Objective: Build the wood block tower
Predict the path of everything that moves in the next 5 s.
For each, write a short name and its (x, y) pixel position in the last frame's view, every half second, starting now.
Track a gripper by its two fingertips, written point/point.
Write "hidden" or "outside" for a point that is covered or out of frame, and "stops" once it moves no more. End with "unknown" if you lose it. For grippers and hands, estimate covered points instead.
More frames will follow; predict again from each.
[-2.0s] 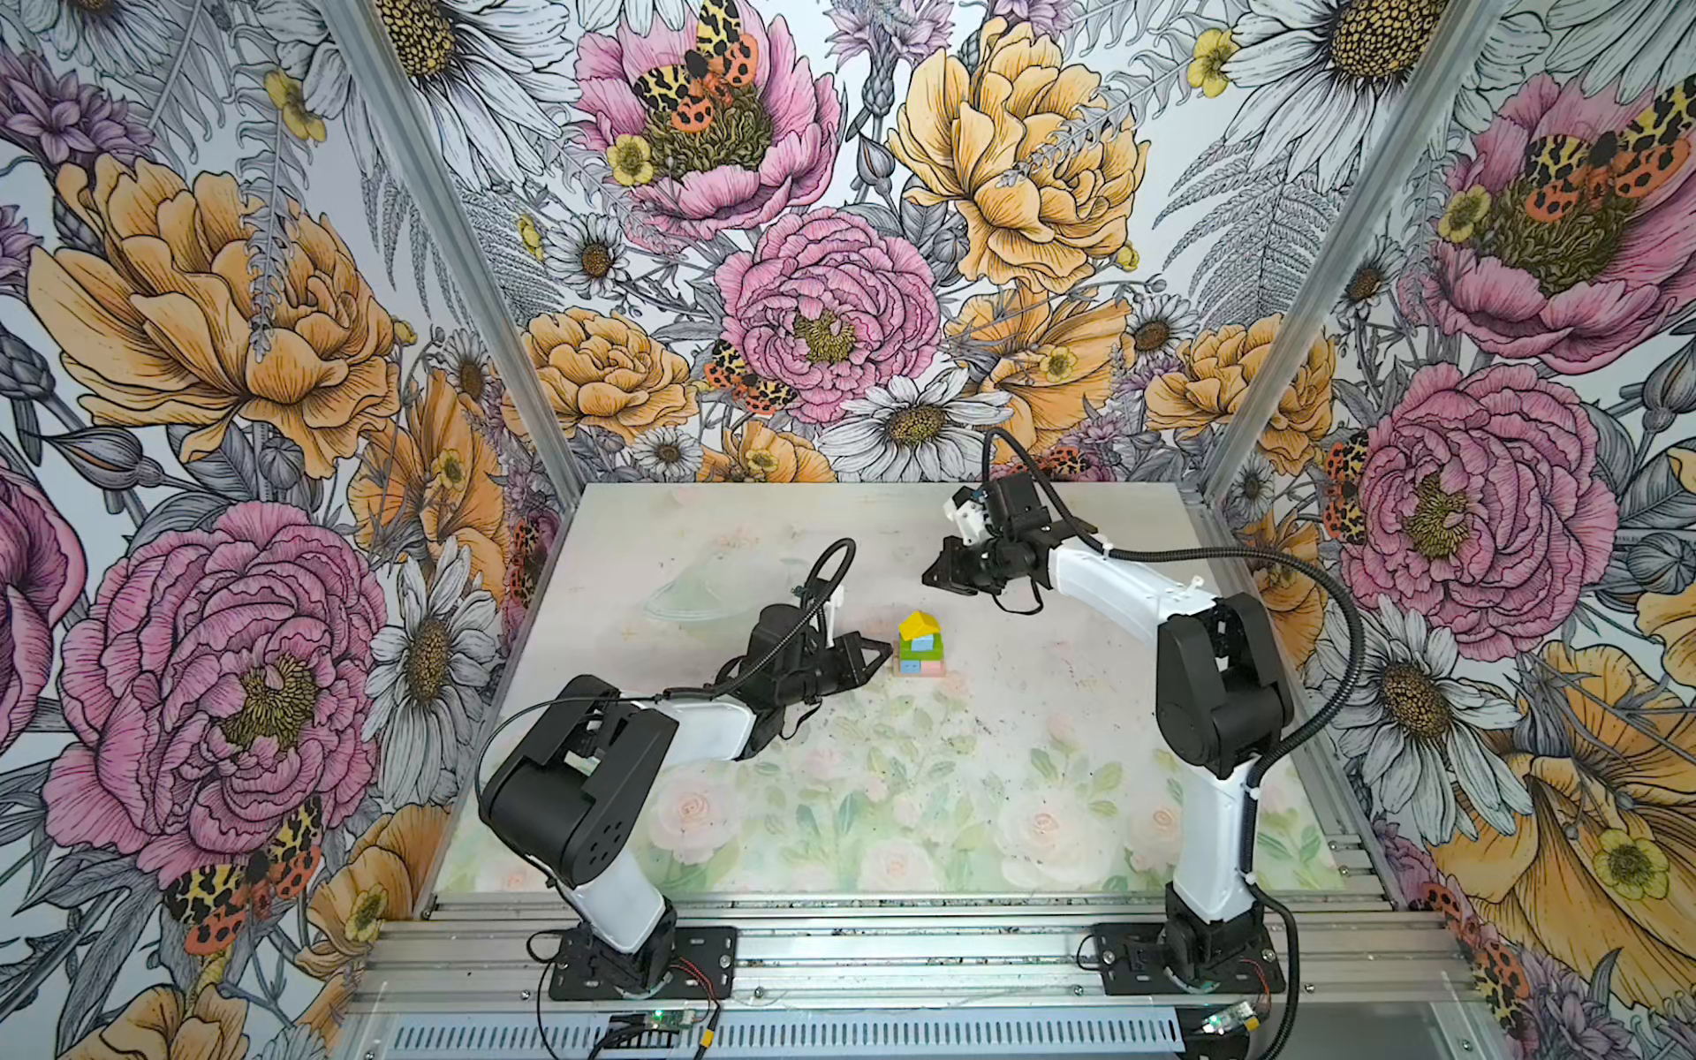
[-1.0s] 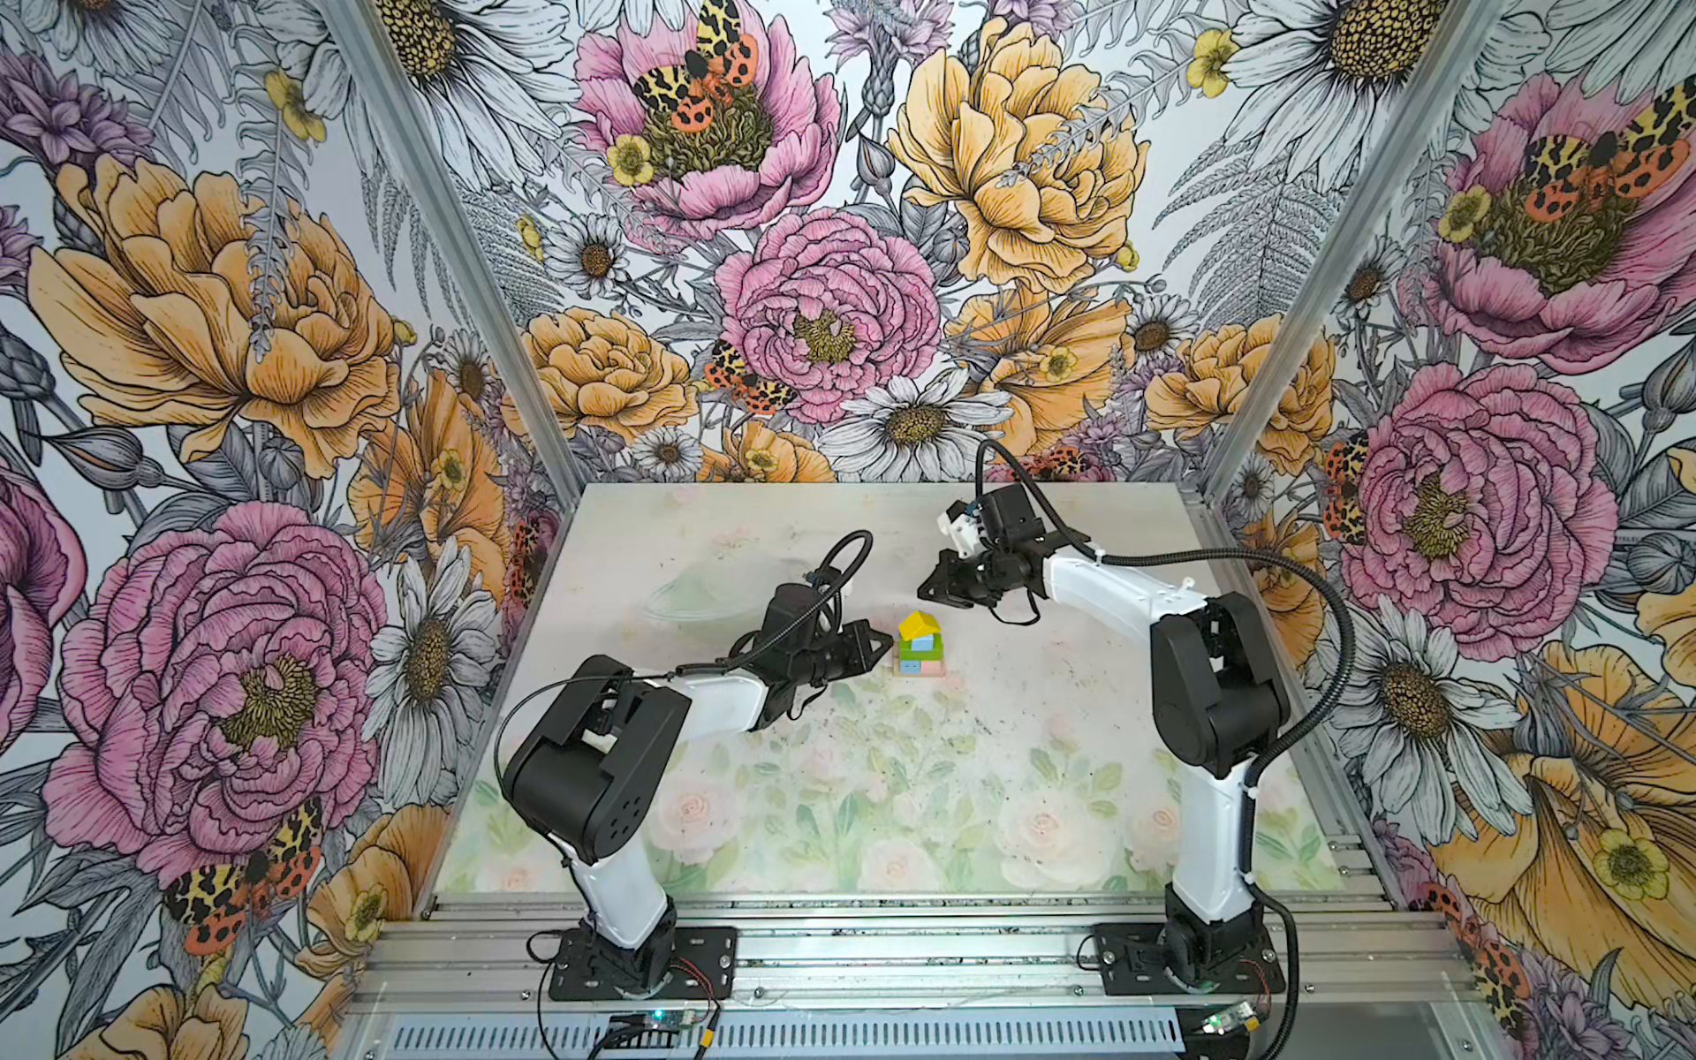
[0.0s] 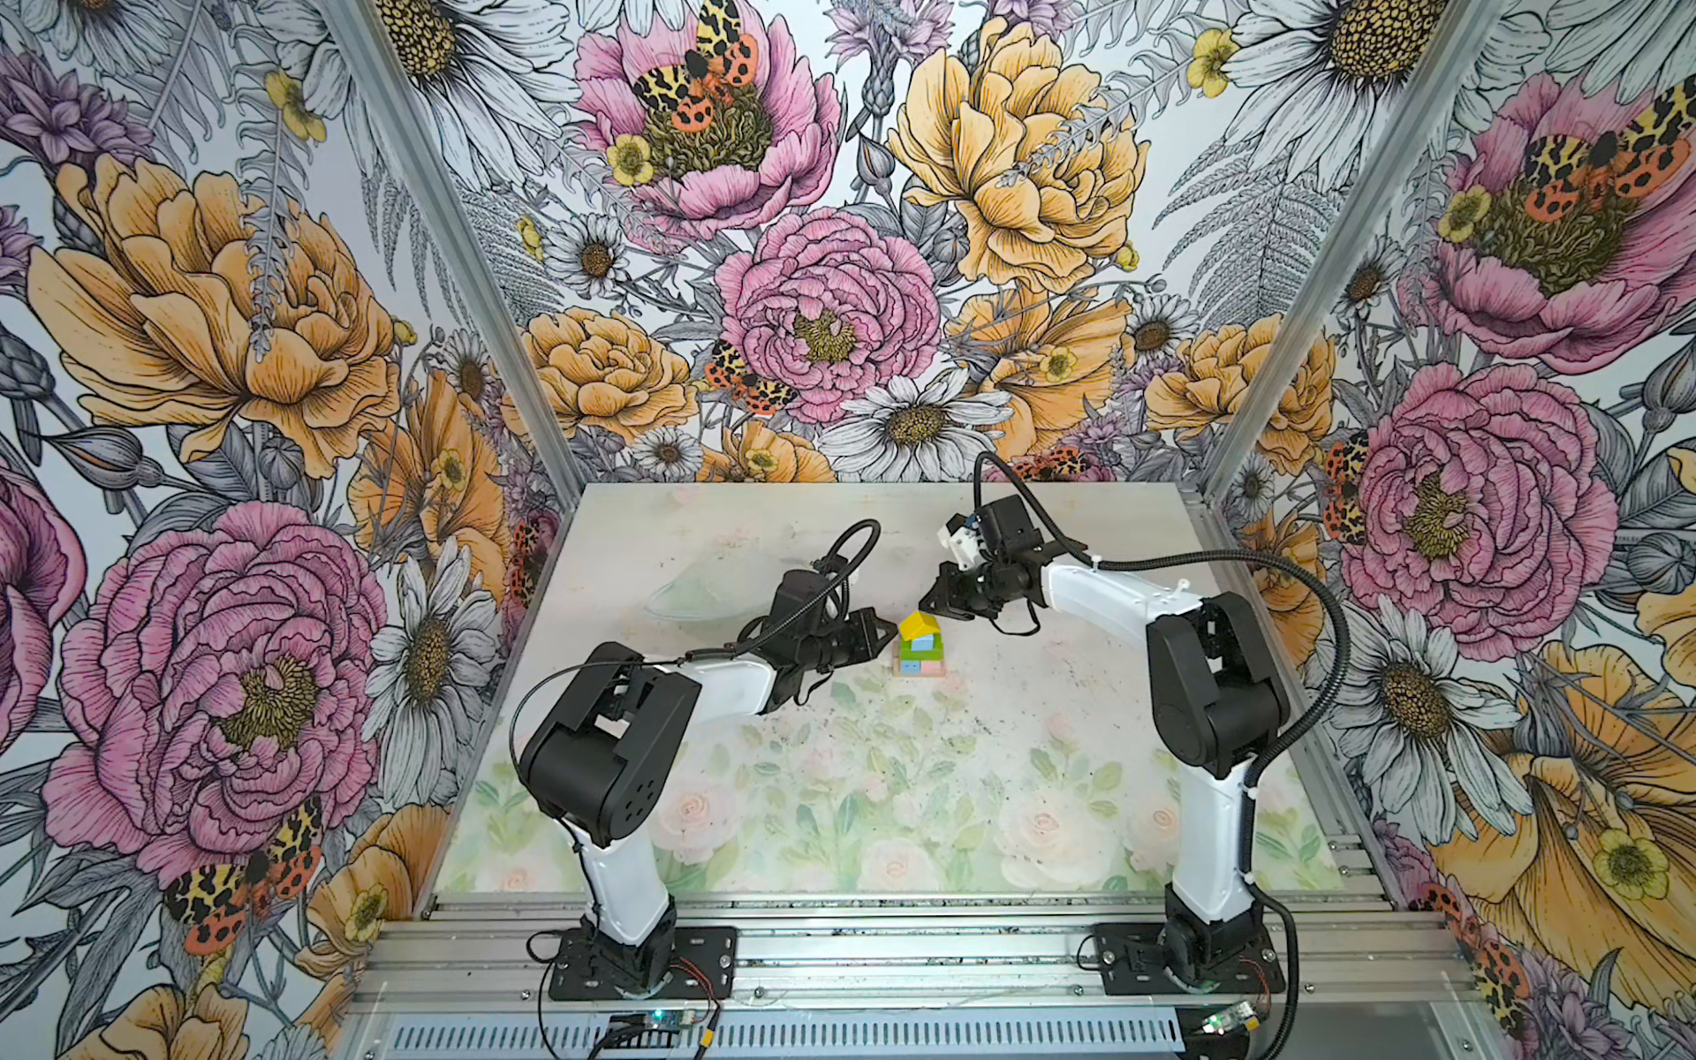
right gripper: (917, 607)/(914, 602) (922, 609)/(920, 604) (925, 611)/(922, 605) (927, 612)/(924, 607) (929, 612)/(927, 607) (930, 614)/(928, 609) (934, 616)/(932, 610) (940, 616)/(938, 611) stops

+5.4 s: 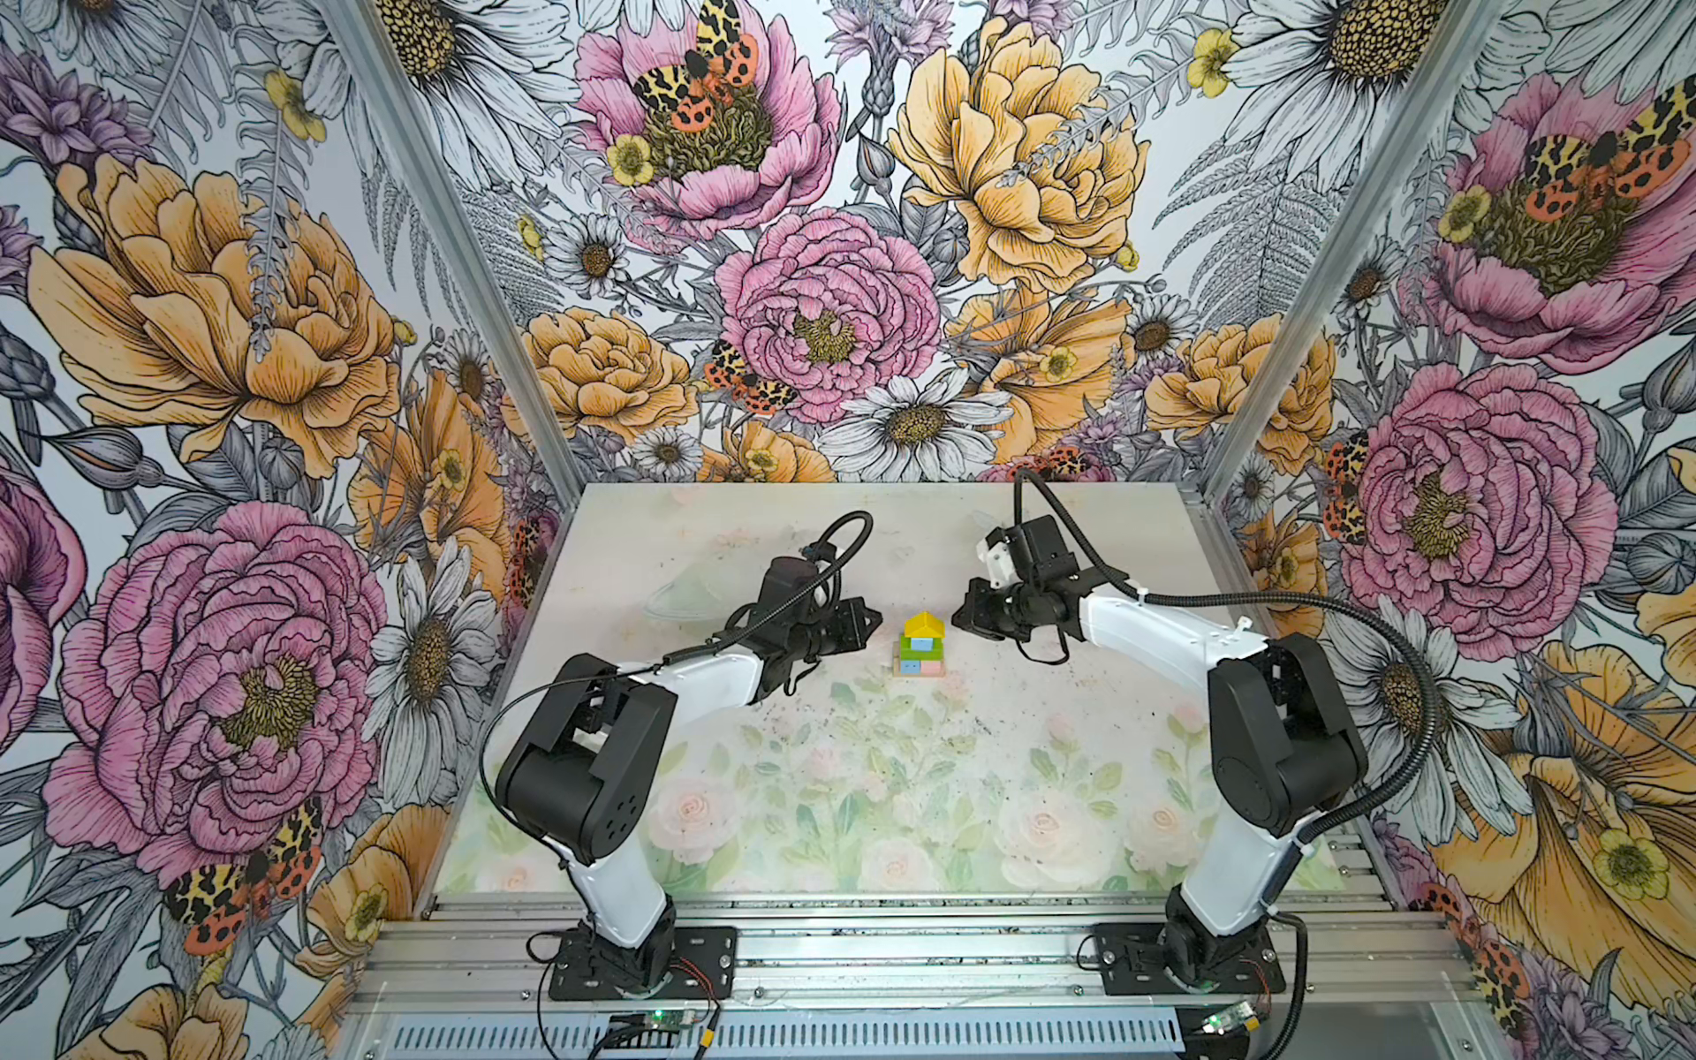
right gripper: (951, 623)/(951, 617) (949, 623)/(949, 617) (947, 625)/(947, 620) (944, 627)/(944, 622) (943, 628)/(943, 623) (943, 630)/(943, 624) (943, 631)/(943, 625) (954, 639)/(954, 634) (954, 650)/(954, 645) (946, 660)/(946, 655) (933, 655)/(933, 649)

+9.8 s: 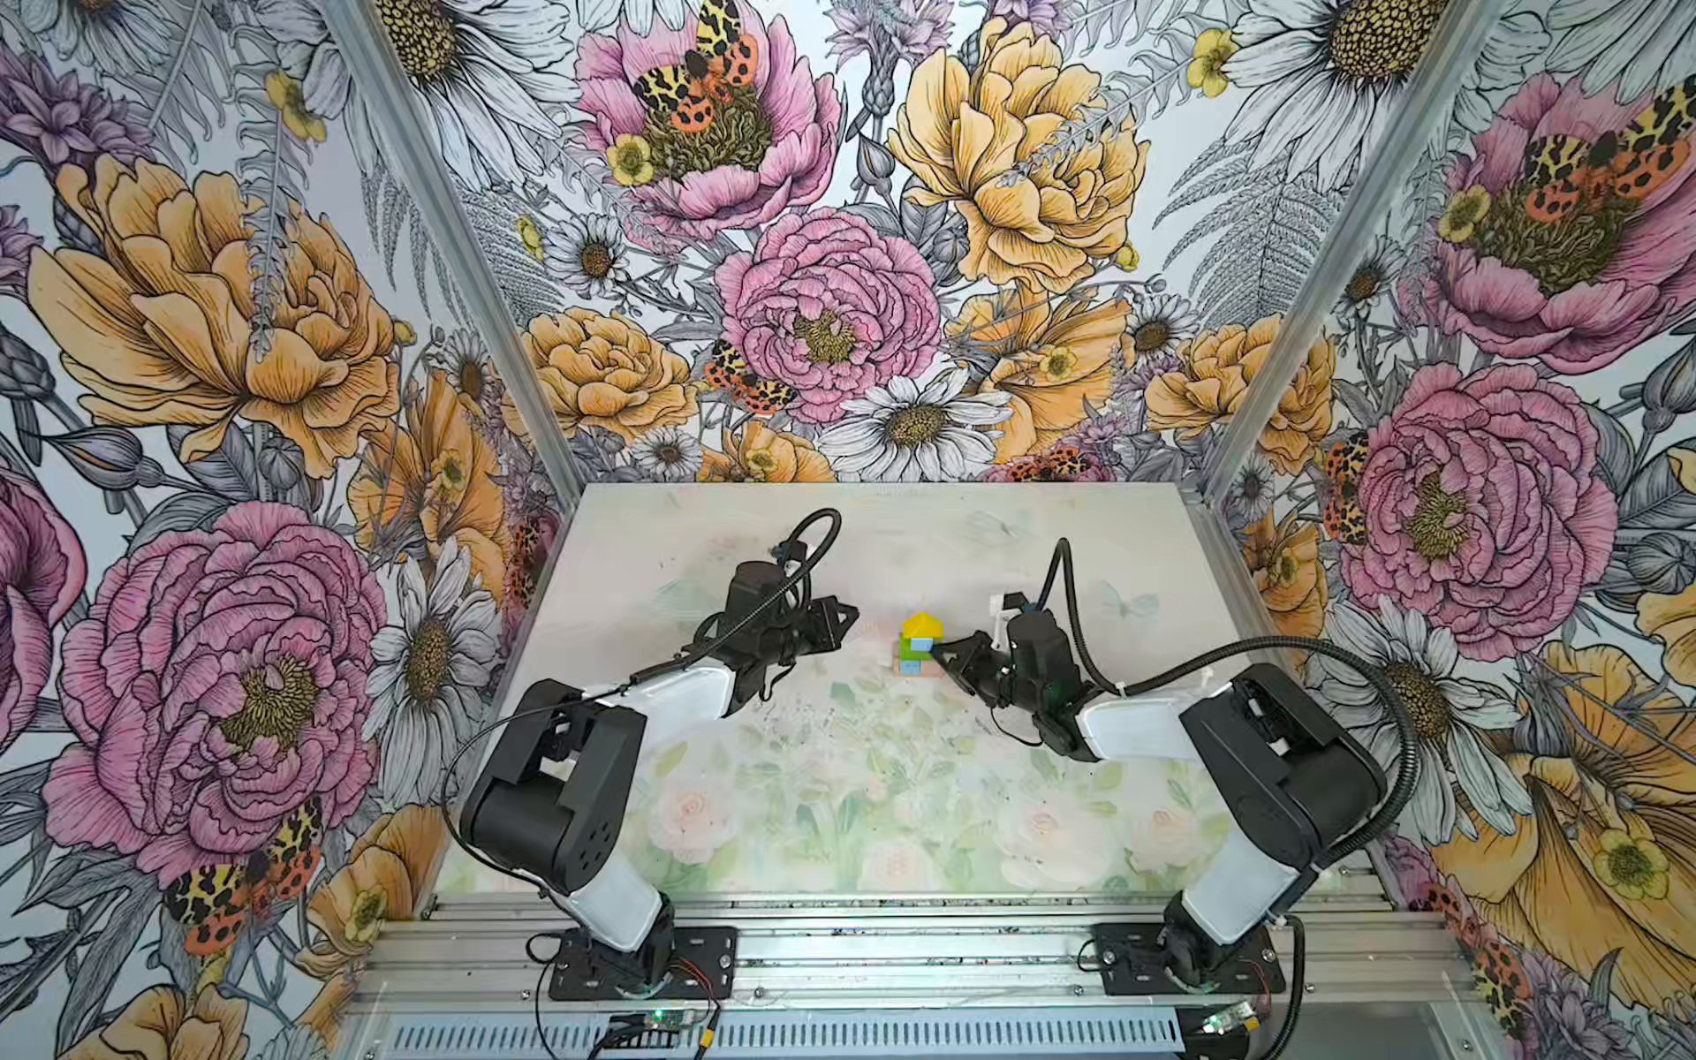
left gripper: (859, 609)/(859, 615) (859, 612)/(859, 617) (856, 612)/(856, 617) (856, 612)/(856, 617) (856, 612)/(856, 617) (860, 613)/(860, 618) (866, 614)/(866, 619) (875, 620)/(875, 625) (887, 632)/(887, 637) (914, 660)/(914, 665) (923, 662)/(925, 667)
right gripper: (930, 652)/(930, 647) (930, 650)/(930, 644) (930, 649)/(930, 644) (930, 649)/(930, 644) (930, 649)/(930, 644) (932, 648)/(932, 643) (936, 645)/(936, 640) (945, 644)/(945, 639) (955, 643)/(955, 638) (957, 644)/(957, 639) (979, 648)/(980, 643)

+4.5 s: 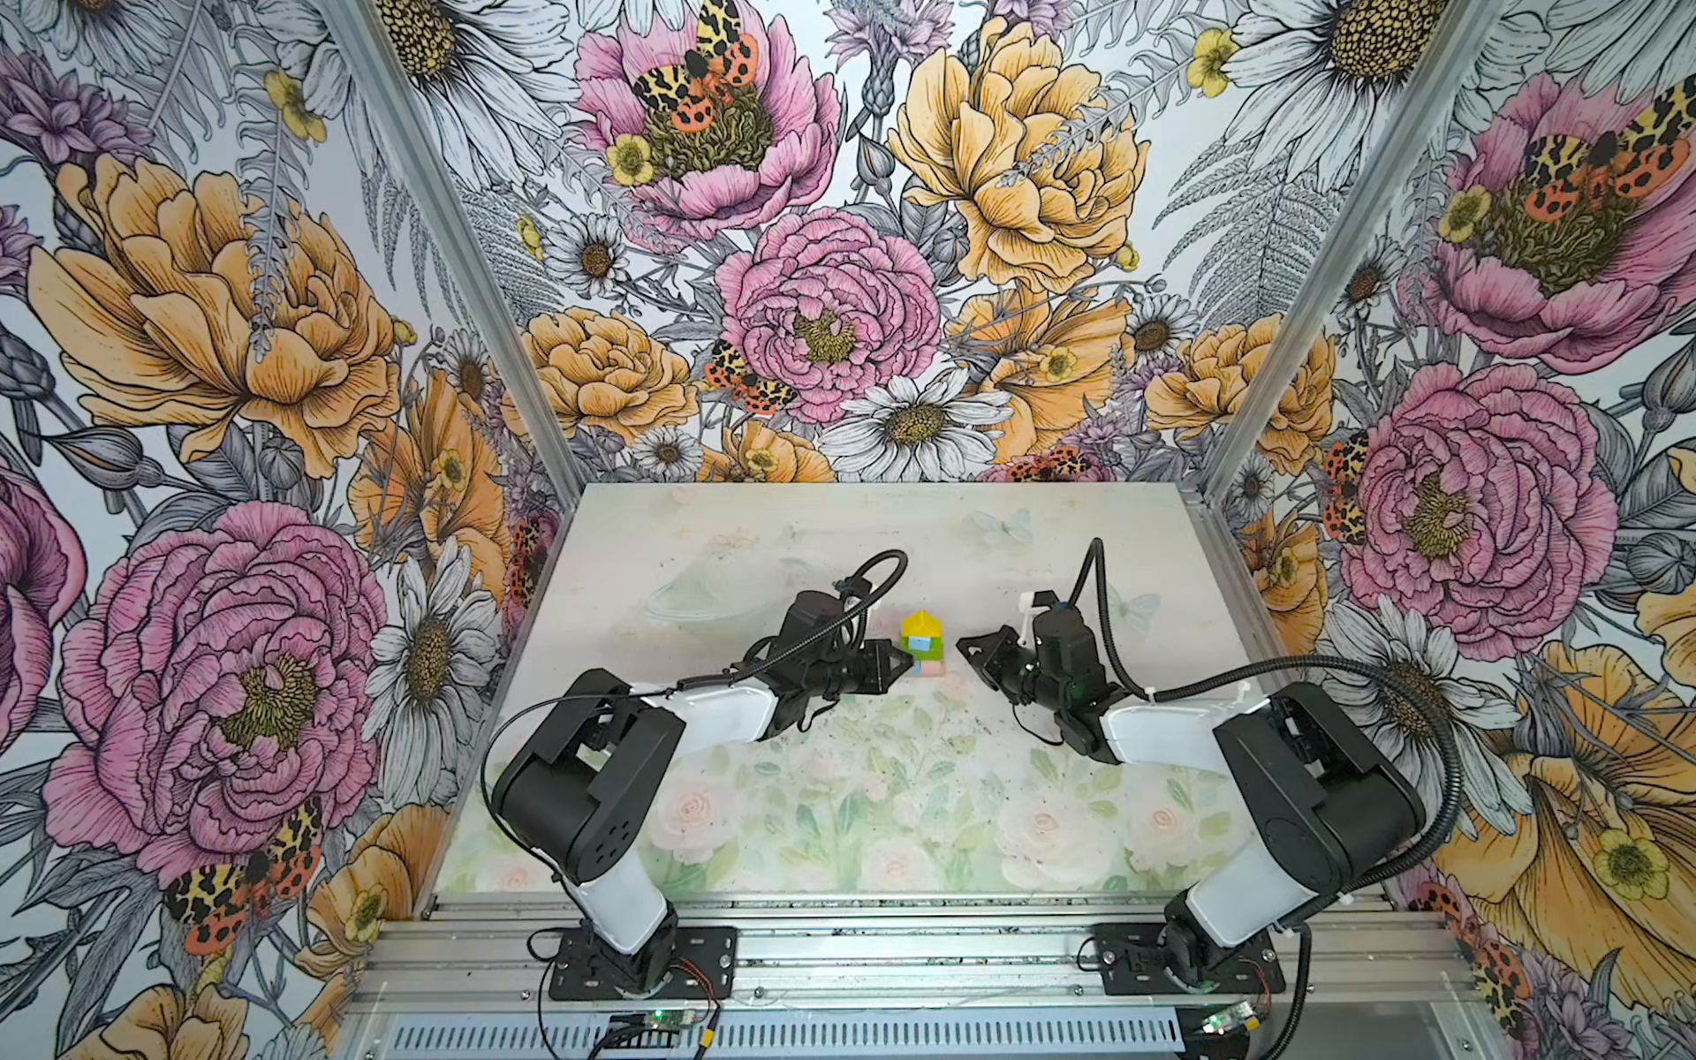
left gripper: (914, 660)/(914, 665) (923, 662)/(925, 667) (932, 664)/(936, 670) (920, 669)/(925, 674) (921, 666)/(926, 672) (928, 663)/(934, 668) (932, 660)/(938, 666) (929, 660)/(934, 665) (881, 649)/(888, 652) (814, 623)/(822, 626) (797, 620)/(805, 623)
right gripper: (957, 644)/(957, 639) (979, 648)/(980, 643) (1001, 653)/(1003, 647) (1014, 657)/(1016, 651) (1019, 655)/(1022, 650) (1022, 657)/(1025, 652) (1023, 657)/(1026, 652) (1021, 657)/(1023, 652) (986, 678)/(989, 671) (940, 673)/(942, 667) (924, 658)/(927, 652)

